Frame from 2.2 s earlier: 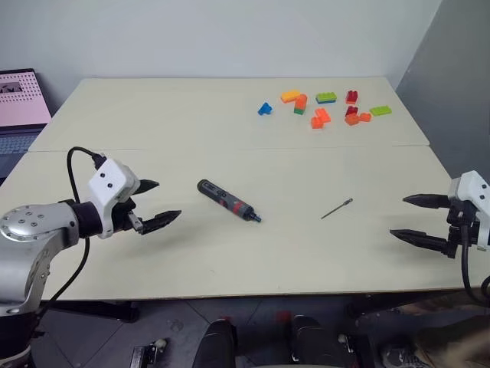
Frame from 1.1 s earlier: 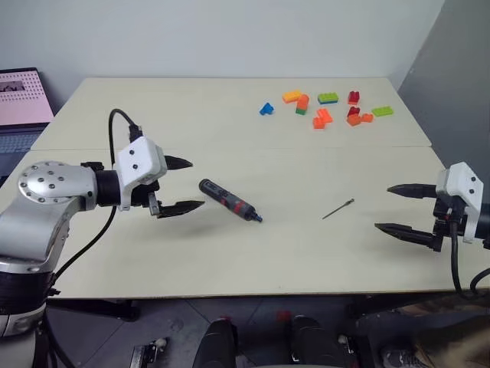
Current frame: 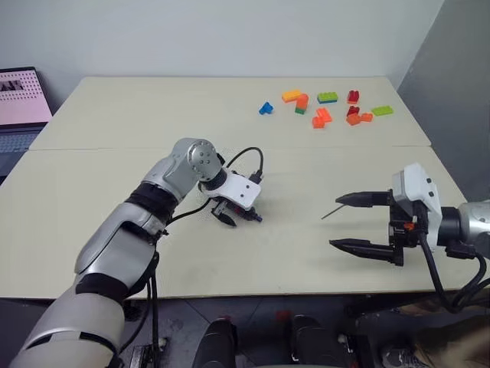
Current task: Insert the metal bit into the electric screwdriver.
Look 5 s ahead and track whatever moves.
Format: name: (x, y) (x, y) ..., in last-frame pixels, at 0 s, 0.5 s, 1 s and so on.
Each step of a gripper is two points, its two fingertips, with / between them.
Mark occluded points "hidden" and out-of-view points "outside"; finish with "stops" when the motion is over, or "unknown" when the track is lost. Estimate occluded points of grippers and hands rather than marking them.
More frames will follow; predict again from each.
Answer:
dark grey electric screwdriver: (229, 201) (229, 201) (236, 199) (273, 187) (288, 183) (276, 187) (275, 188) (276, 189) (274, 189) (274, 187) (278, 178)
thin metal bit: (338, 209) (338, 209) (338, 209) (338, 209) (338, 209) (338, 209) (338, 209) (338, 209) (335, 204) (332, 189) (326, 139)
left gripper: (247, 201)/(237, 226) (251, 206)/(243, 223) (258, 203)/(254, 215) (288, 173)/(293, 185) (294, 158)/(306, 170) (275, 164)/(289, 175) (274, 167)/(288, 178) (276, 167)/(290, 179) (274, 167)/(288, 179) (275, 165)/(288, 177) (279, 155)/(292, 166)
right gripper: (335, 200)/(328, 241) (333, 201)/(327, 242) (334, 199)/(326, 241) (340, 188)/(332, 230) (344, 181)/(334, 223) (341, 181)/(335, 221) (336, 187)/(339, 222) (332, 195)/(340, 219) (336, 196)/(341, 209) (338, 187)/(339, 190) (326, 146)/(326, 149)

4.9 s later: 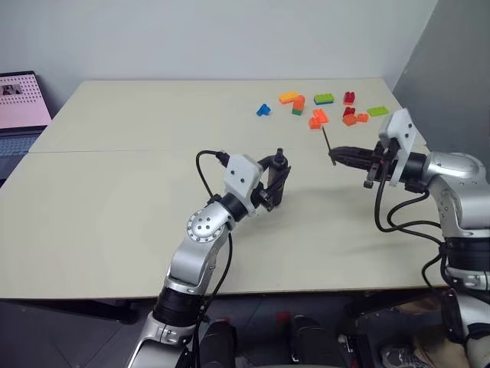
dark grey electric screwdriver: (277, 179) (282, 176) (284, 185) (286, 192) stops
thin metal bit: (328, 146) (316, 111) (307, 116) (299, 124) (294, 132) (290, 136) (292, 131) (292, 138) (290, 138) (290, 139) (292, 141)
left gripper: (278, 156)/(291, 166) (284, 153)/(297, 163) (285, 162)/(298, 173) (286, 169)/(300, 182) stops
right gripper: (329, 152)/(329, 155) (313, 122)/(312, 126) (303, 128)/(302, 131) (296, 136)/(295, 139) (291, 143)/(291, 146) (287, 146)/(287, 149) (289, 140)/(288, 144) (290, 147)/(290, 150) stops

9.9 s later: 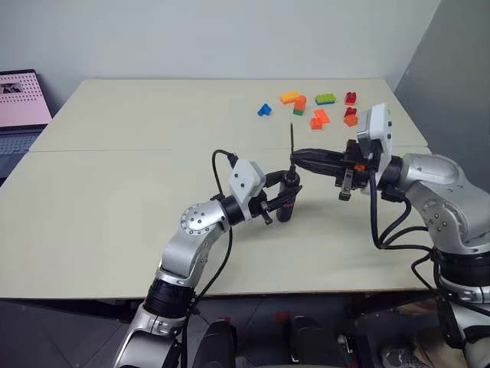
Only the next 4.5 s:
dark grey electric screwdriver: (288, 194) (288, 194) (288, 194) (288, 194) (288, 194) (288, 194) (289, 195) (289, 192) (247, 169) (264, 188)
thin metal bit: (292, 147) (296, 140) (300, 130) (298, 136) (298, 140) (296, 145) (297, 146) (299, 142) (292, 143) (315, 198)
left gripper: (289, 171)/(302, 186) (289, 171)/(303, 185) (289, 170)/(303, 185) (289, 170)/(303, 185) (289, 170)/(303, 185) (289, 171)/(302, 186) (289, 172)/(304, 186) (291, 168)/(305, 182) (269, 155)/(273, 169) (283, 188)/(281, 199)
right gripper: (291, 154)/(290, 157) (293, 150)/(292, 153) (296, 143)/(296, 146) (294, 146)/(293, 149) (294, 151)/(293, 154) (292, 156)/(292, 159) (294, 157)/(293, 160) (313, 146)/(301, 175) (347, 150)/(334, 185) (353, 170)/(344, 205)

